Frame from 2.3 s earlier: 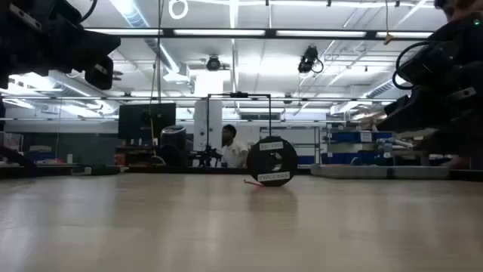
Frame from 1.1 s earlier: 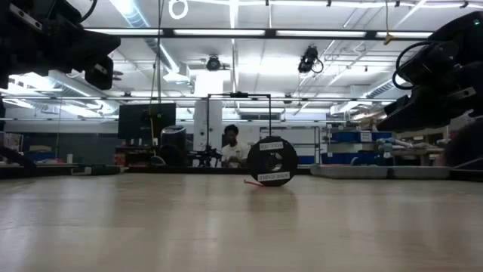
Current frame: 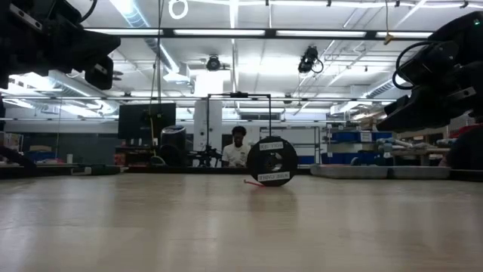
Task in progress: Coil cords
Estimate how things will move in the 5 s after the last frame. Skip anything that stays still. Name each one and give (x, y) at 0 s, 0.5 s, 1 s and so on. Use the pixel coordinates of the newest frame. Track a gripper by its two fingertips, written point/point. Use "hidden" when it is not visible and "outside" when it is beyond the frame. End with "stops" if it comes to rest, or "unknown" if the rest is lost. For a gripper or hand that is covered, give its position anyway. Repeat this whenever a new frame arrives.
robot's left gripper: (117, 42)/(117, 42) (117, 43)/(117, 42) (117, 43)/(117, 42) (117, 43)/(117, 42) (117, 41)/(117, 41) (119, 39)/(119, 38) (126, 17)/(126, 17) (139, 35)/(139, 35) (165, 32)/(165, 31) (199, 59)/(199, 58) (228, 92)/(228, 92)
robot's right gripper: (379, 128)/(379, 128) (379, 128)/(379, 128) (379, 128)/(379, 128) (379, 128)/(379, 128) (379, 128)/(379, 128) (365, 108)/(365, 109) (356, 39)/(356, 40) (327, 40)/(327, 40) (299, 76)/(299, 77) (296, 112)/(295, 115) (291, 113)/(290, 118)

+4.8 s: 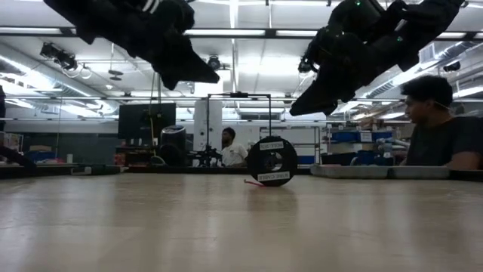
black wire spool: (272, 162) (272, 162) (274, 161) (275, 161) (275, 161) (268, 161) (260, 148) (261, 82) (264, 35) (264, 20) (263, 15)
red wire: (255, 184) (255, 184) (256, 183) (257, 183) (257, 183) (249, 183) (258, 176) (264, 108) (260, 62) (260, 47) (261, 41)
robot's left gripper: (220, 82)/(220, 82) (231, 97)/(231, 97) (228, 94)/(227, 94) (233, 129)/(233, 127) (239, 137)/(240, 135) (238, 139)/(238, 137) (232, 147)/(232, 146) (233, 86)/(234, 83) (243, 49)/(244, 45) stops
robot's right gripper: (292, 108)/(290, 113) (287, 123)/(286, 128) (284, 121)/(282, 126) (284, 122)/(282, 126) (284, 142)/(282, 145) (280, 158)/(279, 159) (273, 148)/(273, 148) (275, 81)/(275, 81) (281, 35)/(281, 35) (277, 18)/(277, 18) (277, 19)/(277, 19)

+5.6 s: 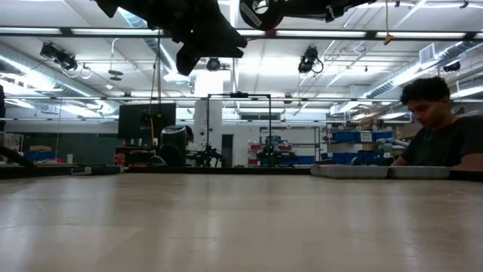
black wire spool: (262, 8) (262, 7) (262, 5) (261, 2) (261, 2) (263, 7) (270, 30) (271, 20) (271, 26) (274, 63) (298, 64)
red wire: (263, 32) (264, 31) (264, 28) (262, 23) (261, 23) (259, 28) (256, 45) (248, 36) (244, 32) (245, 45) (258, 68)
robot's left gripper: (242, 55)/(245, 46) (247, 46)/(251, 36) (248, 43)/(252, 31) (251, 37)/(254, 25) (252, 32)/(252, 31) (254, 15)/(254, 15) (242, 6)/(242, 6) (215, 58)/(215, 58) (216, 47)/(216, 47) outside (214, 51)/(214, 51)
robot's right gripper: (278, 11)/(278, 11) (278, 5)/(278, 5) (278, 4)/(278, 4) outside outside (279, 10)/(279, 10) (285, 37)/(285, 37) (291, 20)/(291, 20) (281, 29)/(281, 29) (288, 61)/(288, 61) (303, 31)/(303, 31)

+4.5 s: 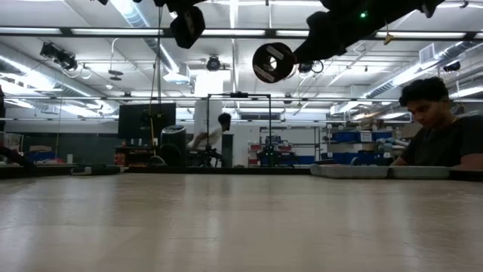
black wire spool: (274, 63) (298, 64) (322, 65) (335, 48) (331, 25) (311, 5) (303, 2) (289, 3) (271, 5) (268, 7) (267, 6)
red wire: (245, 45) (258, 68) (272, 91) (272, 110) (268, 123) (268, 126) (290, 120) (294, 126) (281, 144) stops
robot's left gripper: outside (214, 51)/(214, 51) (193, 43)/(193, 43) (168, 63)/(168, 63) (165, 63)/(165, 62) (182, 71)/(182, 71) (198, 70)/(198, 67) (232, 31)/(232, 18) (262, 35)/(264, 22) (277, 44)/(279, 31) (276, 45)/(279, 33)
robot's right gripper: (288, 61)/(288, 61) (303, 31)/(303, 31) (334, 59)/(334, 59) (359, 74)/(359, 74) (341, 5)/(341, 5) (328, 2)/(328, 2) outside (310, 5)/(310, 5) (284, 6)/(284, 6) (278, 14)/(278, 14) (277, 11)/(277, 11)

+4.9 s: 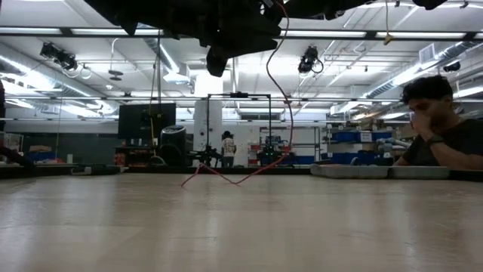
black wire spool: (267, 6) (266, 5) (264, 4) (262, 2) (260, 1) (272, 23) (287, 38) (297, 43) (299, 49) (296, 41) (284, 29)
red wire: (281, 144) (279, 142) (278, 141) (276, 140) (275, 139) (256, 137) (210, 139) (181, 148) (226, 160) stops
robot's left gripper: (276, 45)/(280, 32) (273, 51)/(277, 41) (272, 55)/(277, 46) (271, 60)/(273, 56) (272, 57)/(272, 57) (260, 5)/(260, 5) (203, 33)/(203, 33) (192, 64)/(190, 55) (198, 47)/(195, 29) (233, 17)/(235, 2) (242, 19)/(246, 5)
robot's right gripper: (277, 12)/(277, 12) (277, 10)/(277, 10) (277, 6)/(277, 6) outside (275, 1)/(275, 1) (289, 30)/(289, 30) (309, 37)/(309, 37) (314, 37)/(314, 37) (317, 50)/(317, 50) (318, 47)/(318, 47) (299, 30)/(299, 30)

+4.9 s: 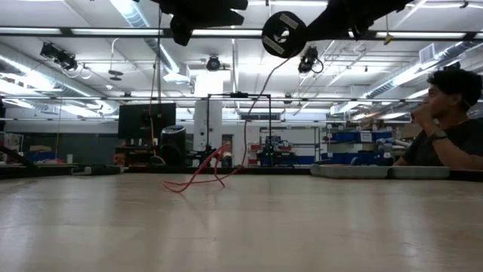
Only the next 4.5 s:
black wire spool: (285, 35) (281, 4) (278, 8) (270, 8) (267, 6) (267, 4) (267, 4) (271, 5) (274, 5) (278, 5)
red wire: (227, 159) (228, 157) (229, 156) (225, 153) (224, 152) (224, 152) (226, 153) (228, 153) (221, 147) (214, 141)
robot's left gripper: (242, 20)/(246, 5) (256, 39)/(263, 28) (261, 44)/(269, 33) (261, 47)/(270, 35) (257, 55)/(265, 45) (256, 56)/(265, 46) (261, 55)/(262, 55) (263, 35)/(263, 35) outside (211, 38)/(211, 37)
robot's right gripper: (300, 36)/(300, 36) (298, 2)/(298, 2) (294, 8)/(294, 8) (285, 10)/(285, 10) (285, 6)/(285, 6) (285, 2)/(285, 2) (285, 2)/(285, 2) (289, 4)/(289, 4) (294, 13)/(294, 13) (296, 1)/(296, 1)

